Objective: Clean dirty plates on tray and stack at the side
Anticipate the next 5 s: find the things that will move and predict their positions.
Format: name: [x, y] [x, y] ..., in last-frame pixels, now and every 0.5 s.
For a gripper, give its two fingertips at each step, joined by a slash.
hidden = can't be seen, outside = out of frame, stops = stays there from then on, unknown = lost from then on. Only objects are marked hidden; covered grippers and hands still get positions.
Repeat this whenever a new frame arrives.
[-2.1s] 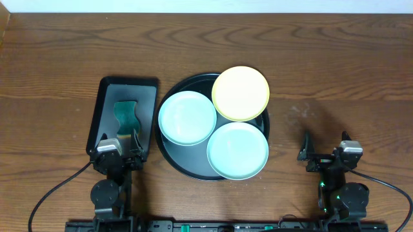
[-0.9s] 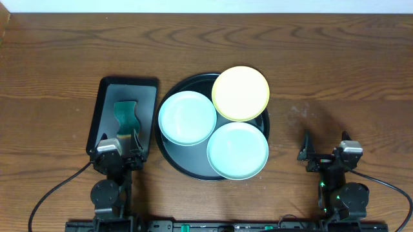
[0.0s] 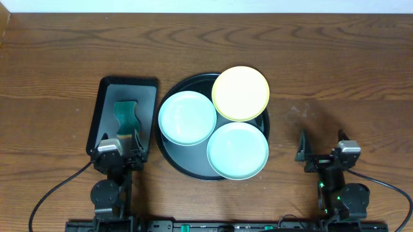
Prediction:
green and yellow sponge: [127, 119] [127, 119] [127, 119] [127, 119] [127, 119] [127, 119] [127, 119] [127, 119] [128, 120] [129, 115] [148, 108]
robot's left gripper: [108, 134]/[135, 131] [115, 130]/[142, 130] [111, 105]/[140, 103] [123, 94]/[148, 91] [107, 99]/[134, 93] [99, 102]/[126, 95] [101, 104]/[125, 98] [113, 119]/[129, 114] [126, 122]/[132, 120] [127, 119]/[129, 119] [154, 103]/[155, 103]
robot's right gripper: [306, 131]/[339, 132] [297, 123]/[332, 117] [286, 88]/[317, 86] [255, 82]/[277, 82] [213, 110]/[225, 109] [212, 118]/[216, 117] stops

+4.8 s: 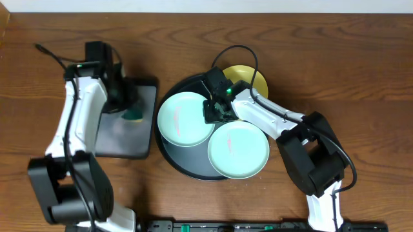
green and yellow sponge: [131, 105] [166, 111] [179, 115] [180, 119] [178, 121] [180, 117] [175, 117] [179, 113] [172, 102] [151, 90] [136, 83]
mint green plate: [187, 119] [187, 119] [187, 119] [186, 120] [185, 121] [185, 121] [184, 121] [184, 121] [186, 120] [189, 117] [196, 112]
robot's left gripper: [133, 103]/[134, 102] [168, 113]/[169, 112] [178, 117]/[180, 117] [183, 120]/[185, 119] [173, 124]/[174, 123] [187, 125]/[188, 125] [170, 113]/[171, 113] [182, 118]/[183, 118] [169, 107]/[170, 107] [140, 77]/[141, 77] [131, 80]/[133, 80]
robot's right gripper: [213, 117]/[213, 117] [213, 117]/[213, 117] [213, 117]/[213, 117] [213, 117]/[213, 117] [212, 116]/[212, 116] [212, 116]/[212, 116] [212, 116]/[212, 116] [212, 116]/[212, 116] [212, 116]/[212, 116] [212, 117]/[212, 117] [220, 98]/[220, 98]

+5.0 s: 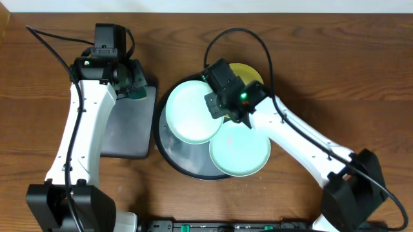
mint green plate: [196, 112] [199, 95] [205, 76] [209, 88] [248, 82] [297, 74] [307, 101] [301, 107] stops
robot's right gripper: [220, 98]/[220, 98] [220, 89]/[220, 89] [220, 70]/[220, 70] [230, 82]/[230, 82] [251, 73]/[251, 73] [352, 73]/[352, 73] [337, 104]/[337, 104] [332, 103]/[337, 105] [284, 109]/[295, 109] [260, 138]/[268, 136] [262, 138]/[267, 136]

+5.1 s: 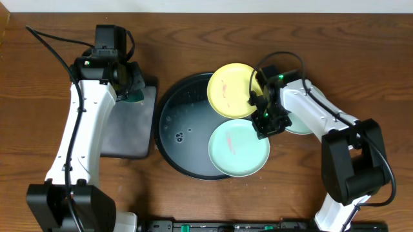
green and yellow sponge: [134, 86] [134, 86] [136, 88] [173, 109] [191, 119] [199, 125] [197, 128] [192, 127] [187, 125] [181, 122] [179, 120]
mint green plate: [239, 148] [234, 147] [193, 131] [192, 129] stops
robot's left gripper: [129, 83]/[130, 83] [129, 83]/[130, 83] [134, 85]/[135, 85] [172, 109]/[174, 109] [186, 123]/[187, 123] [185, 121]/[186, 121] [189, 129]/[190, 129] [184, 122]/[185, 122] [193, 133]/[194, 133] [177, 121]/[178, 121] [195, 132]/[196, 132]
robot's right gripper: [259, 138]/[265, 136] [258, 135]/[258, 135] [219, 120]/[219, 120] [219, 124]/[219, 124] stops

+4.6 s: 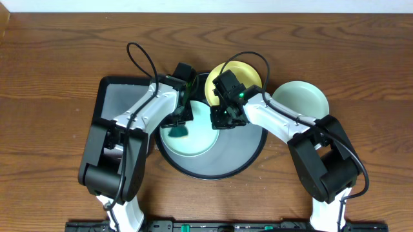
green and yellow sponge: [180, 122] [179, 120] [177, 118] [165, 111] [149, 101] [146, 97] stops
mint green plate: [190, 128] [189, 128] [189, 127] [194, 123] [208, 112] [219, 100] [230, 88] [234, 87] [244, 93] [282, 90] [310, 103]
robot's left gripper: [175, 123]/[176, 123] [198, 127]/[200, 127] [177, 117]/[179, 117] [161, 110]/[163, 110] [139, 99]/[141, 98] stops
robot's right gripper: [217, 124]/[217, 124] [218, 124]/[218, 124] [217, 123]/[217, 123] [217, 124]/[217, 124] [231, 107]/[231, 107] [247, 89]/[247, 89] [244, 82]/[244, 82] [249, 77]/[249, 77] [251, 85]/[251, 85] [307, 81]/[307, 81] [339, 94]/[339, 94]

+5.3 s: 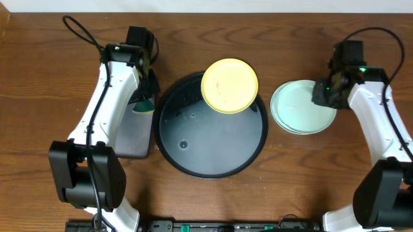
green and yellow sponge: [146, 96] [146, 96] [148, 95] [149, 95] [150, 95] [154, 95] [170, 98] [185, 101] [202, 108] [209, 115] [210, 115]
yellow plate: [230, 86] [230, 86] [230, 86] [224, 95] [219, 104] [215, 111] stops
robot's left gripper: [140, 96]/[141, 95] [140, 96]/[141, 95] [142, 94]/[144, 93] [142, 93]/[144, 93] [143, 93]/[144, 93] [149, 93]/[150, 92] [173, 90]/[175, 90] [189, 97]/[190, 97] [197, 109]/[199, 109] [220, 118]/[222, 118] [197, 117]/[199, 116]
robot's right gripper: [323, 98]/[327, 99] [288, 84]/[295, 85] [258, 76]/[270, 76] [257, 81]/[257, 81] [252, 85]/[252, 85] [241, 110]/[244, 110] [239, 105]/[242, 105] [240, 109]/[240, 109] stops

